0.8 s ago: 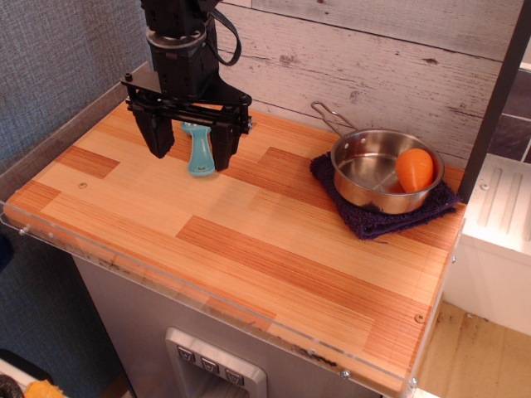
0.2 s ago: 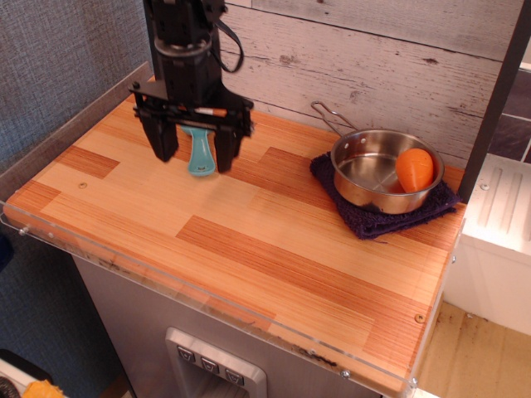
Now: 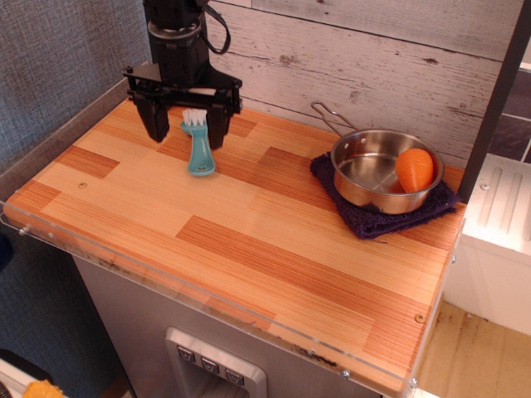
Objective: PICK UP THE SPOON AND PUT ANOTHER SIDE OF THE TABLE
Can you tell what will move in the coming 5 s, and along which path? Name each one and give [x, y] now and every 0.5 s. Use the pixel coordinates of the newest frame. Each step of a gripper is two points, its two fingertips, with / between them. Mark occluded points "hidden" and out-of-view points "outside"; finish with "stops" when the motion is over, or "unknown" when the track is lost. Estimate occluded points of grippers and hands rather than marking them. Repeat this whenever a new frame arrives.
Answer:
teal brush with white bristles: [199, 140] [198, 139] [194, 138] [187, 136] [199, 151] [230, 186] [262, 221] [289, 247] [305, 263] stops
black robot gripper: [159, 141]/[216, 148] [159, 139]/[213, 145] [160, 138]/[210, 142] [162, 139]/[205, 141] [174, 151]/[218, 157] [208, 179]/[252, 194] [242, 207]/[287, 230] [267, 231]/[314, 255] [278, 245]/[330, 270] [239, 201]/[294, 226] [174, 127]/[229, 144]

